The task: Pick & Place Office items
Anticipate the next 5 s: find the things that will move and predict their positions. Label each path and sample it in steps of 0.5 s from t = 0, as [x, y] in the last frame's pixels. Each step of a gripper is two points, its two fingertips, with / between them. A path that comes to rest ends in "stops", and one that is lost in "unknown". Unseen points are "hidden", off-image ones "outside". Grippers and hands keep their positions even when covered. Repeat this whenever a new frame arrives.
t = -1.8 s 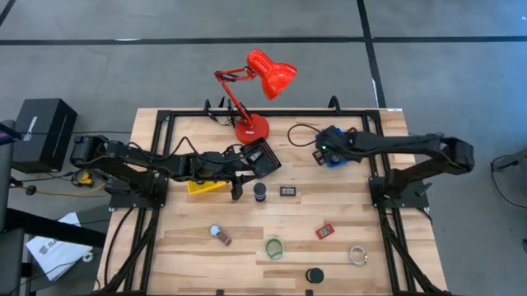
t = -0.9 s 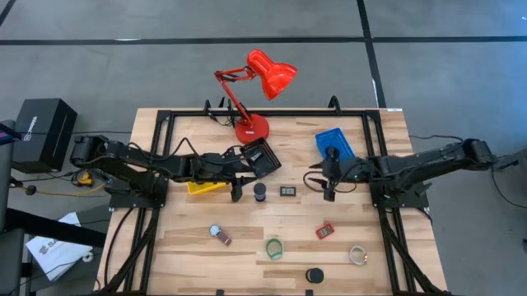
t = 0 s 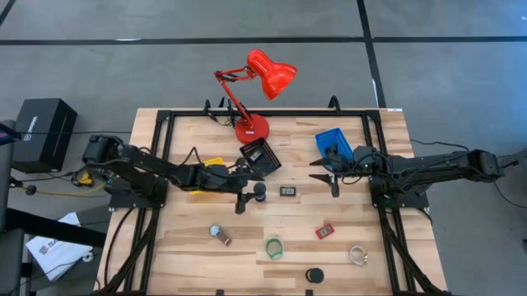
small bottle with dark cap: [260, 192] [260, 192] [260, 192] [260, 192] [260, 192] [260, 191] [259, 189] [256, 184] [237, 172] [219, 163] [215, 163]
robot's left gripper: [265, 180]/[265, 193] [266, 179]/[267, 195] [264, 182]/[266, 197] [264, 182]/[265, 197] [263, 182]/[265, 196] [264, 183]/[265, 195] [263, 181]/[265, 193] [260, 176]/[261, 187] [238, 161]/[241, 172] [219, 152]/[225, 163] [212, 154]/[219, 162]

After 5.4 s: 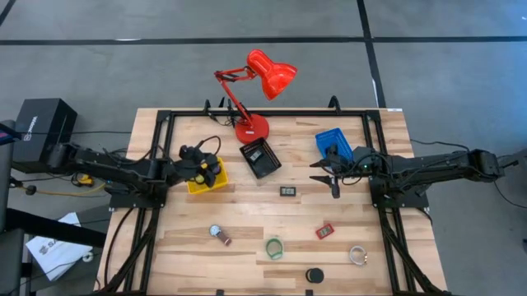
robot's left gripper: [212, 154]/[219, 162] [211, 155]/[219, 162] [210, 156]/[218, 163] [211, 154]/[220, 163] [215, 149]/[223, 158] [225, 151]/[231, 161] [247, 163]/[249, 174] [268, 174]/[269, 186] [280, 177]/[281, 190] [281, 183]/[281, 196] [280, 186]/[280, 200]

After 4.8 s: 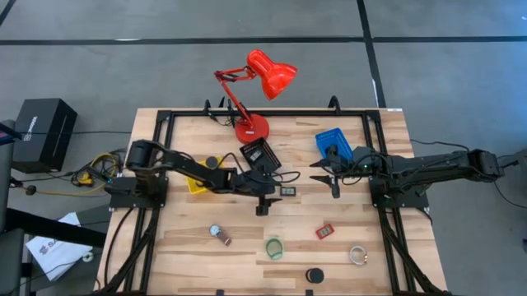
black digital thermometer: [287, 192] [287, 192] [287, 192] [287, 192] [287, 192] [287, 190] [286, 192] [283, 190] [279, 183] [272, 182] [272, 182]
robot's left gripper: [281, 187]/[281, 200] [280, 183]/[281, 198] [281, 178]/[282, 193] [271, 174]/[272, 190] stops
robot's right gripper: [309, 176]/[309, 166] [309, 179]/[310, 170] [301, 187]/[301, 178] [295, 193]/[295, 180] [288, 197]/[288, 185] [289, 198]/[289, 188] [288, 197]/[288, 189] [283, 197]/[282, 188] [279, 187]/[279, 177] [271, 187]/[271, 177] [274, 187]/[273, 178]

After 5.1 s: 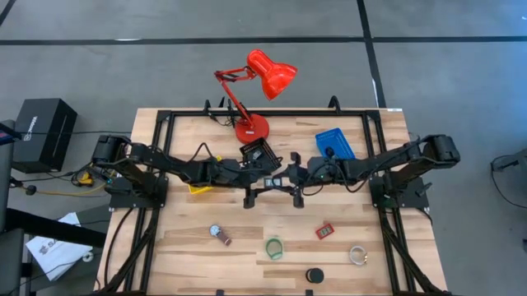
black digital thermometer: [273, 183] [273, 182] [273, 181] [271, 176] [263, 154] [261, 152] [262, 155] [263, 157] stops
robot's left gripper: [271, 175]/[272, 188] [271, 177]/[272, 186] [271, 177]/[272, 186] [269, 173]/[271, 182] [261, 152]/[265, 159] [258, 151]/[263, 157] [258, 154]/[262, 160] [259, 155]/[263, 162] [258, 156]/[261, 163] stops
robot's right gripper: [274, 187]/[273, 178] [274, 186]/[273, 177] [274, 187]/[274, 175] [291, 187]/[291, 176] [304, 188]/[305, 180] stops

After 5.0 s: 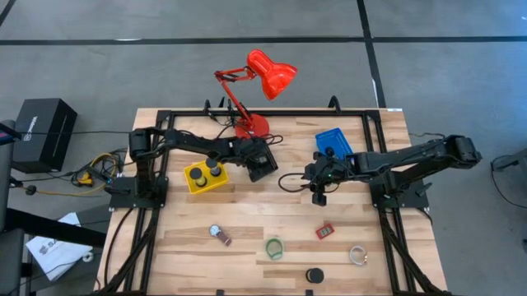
robot's left gripper: [257, 159]/[260, 166] [257, 158]/[261, 168] [255, 155]/[260, 166] [257, 154]/[261, 164] [257, 147]/[260, 154] [253, 160]/[255, 167] [249, 183]/[250, 189] stops
robot's right gripper: [301, 186]/[302, 179] [301, 186]/[302, 179] [302, 186]/[302, 179] [302, 186]/[302, 179] [301, 186]/[302, 179] [300, 186]/[301, 179] [299, 185]/[299, 179] [298, 185]/[299, 179] [318, 203]/[318, 197] [351, 237]/[352, 230] [360, 249]/[361, 242]

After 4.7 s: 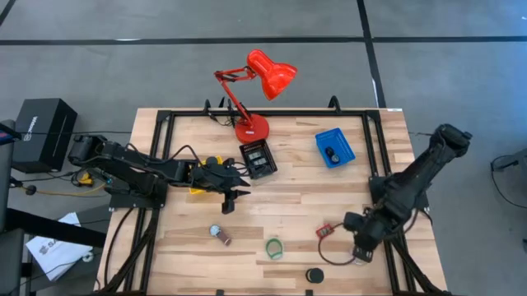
silver wristwatch: [358, 256] hidden hidden hidden hidden hidden [347, 220] [338, 183] hidden hidden hidden
robot's right gripper: [357, 246]/[359, 240] [359, 253]/[361, 247] [358, 254]/[360, 248] [359, 250]/[360, 243] [362, 251]/[364, 244] [361, 240]/[361, 240] [347, 225]/[347, 224] [334, 170]/[334, 169] [338, 144]/[339, 144] [343, 143]/[343, 143] [342, 153]/[343, 152]

